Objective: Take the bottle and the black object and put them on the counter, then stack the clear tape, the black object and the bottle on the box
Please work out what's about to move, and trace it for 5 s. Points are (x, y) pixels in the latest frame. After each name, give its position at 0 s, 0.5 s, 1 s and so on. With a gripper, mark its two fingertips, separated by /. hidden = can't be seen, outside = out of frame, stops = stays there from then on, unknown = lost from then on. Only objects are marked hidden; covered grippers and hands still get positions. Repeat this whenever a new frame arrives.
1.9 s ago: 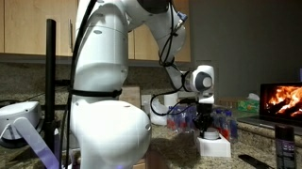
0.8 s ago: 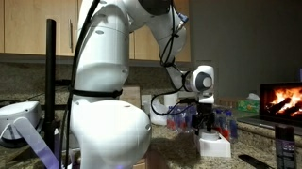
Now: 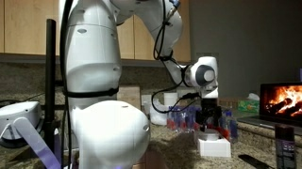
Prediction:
gripper: (203, 131)/(215, 127) (224, 139)/(239, 133) (252, 150)/(265, 142) (257, 157)/(264, 149) (246, 164)/(254, 157) (248, 167)/(256, 160) (249, 161)/(257, 153) (246, 162)/(254, 155) (251, 166)/(260, 159) (252, 167)/(260, 161) (255, 165)/(259, 161)

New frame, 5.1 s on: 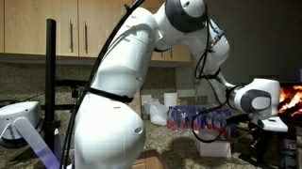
black remote control: (256, 163) (255, 161) (255, 152) (250, 134) (224, 119) (209, 127) (207, 129) (208, 129) (209, 125) (209, 128) (210, 130)
gripper: (255, 165)/(259, 161) (251, 163)/(255, 159) (248, 152)/(252, 149) (238, 135)/(243, 132) (209, 120)/(212, 117) (196, 128)/(199, 126) (195, 130)/(198, 128) (195, 130)/(199, 128) (197, 125)/(201, 124) (196, 127)/(200, 126) (197, 130)/(202, 129)

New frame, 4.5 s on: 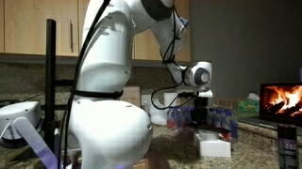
gripper: (196, 127)/(200, 126) (197, 130)/(202, 129) (197, 130)/(202, 128) (197, 129)/(202, 127) (196, 128)/(203, 126) (197, 125)/(206, 122) (219, 115)/(229, 110) (264, 108)/(275, 102) (277, 114)/(283, 108) (281, 123)/(287, 119) (283, 129)/(290, 125)

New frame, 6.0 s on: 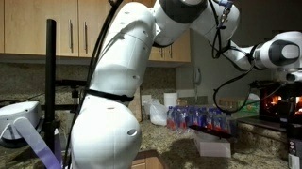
dark spray bottle: (297, 152) (297, 152) (296, 152) (296, 151) (287, 140) (252, 112) (205, 98) (194, 108) (197, 112) (201, 111) (204, 108)
gripper: (285, 127)/(291, 123) (287, 127)/(293, 121) (288, 132)/(294, 126) (292, 133)/(296, 129) (287, 129)/(290, 126) (249, 98)/(251, 96) (202, 87)/(205, 86) (189, 96)/(195, 95) (192, 101)/(199, 100) (197, 99)/(203, 98) (200, 97)/(206, 95)

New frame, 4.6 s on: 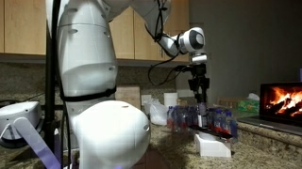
gripper: (198, 98)/(204, 97) (200, 97)/(207, 96) (203, 99)/(209, 98) stops

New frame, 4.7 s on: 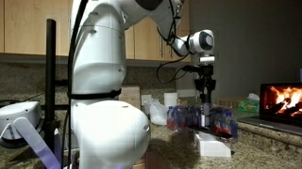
gripper: (203, 98)/(209, 98) (203, 99)/(210, 99) (203, 99)/(210, 99) (203, 100)/(210, 100) (204, 100)/(210, 99) (204, 100)/(210, 100) (202, 99)/(212, 99) (202, 98)/(213, 98) (200, 92)/(211, 91) (191, 76)/(203, 74) (186, 75)/(198, 74)

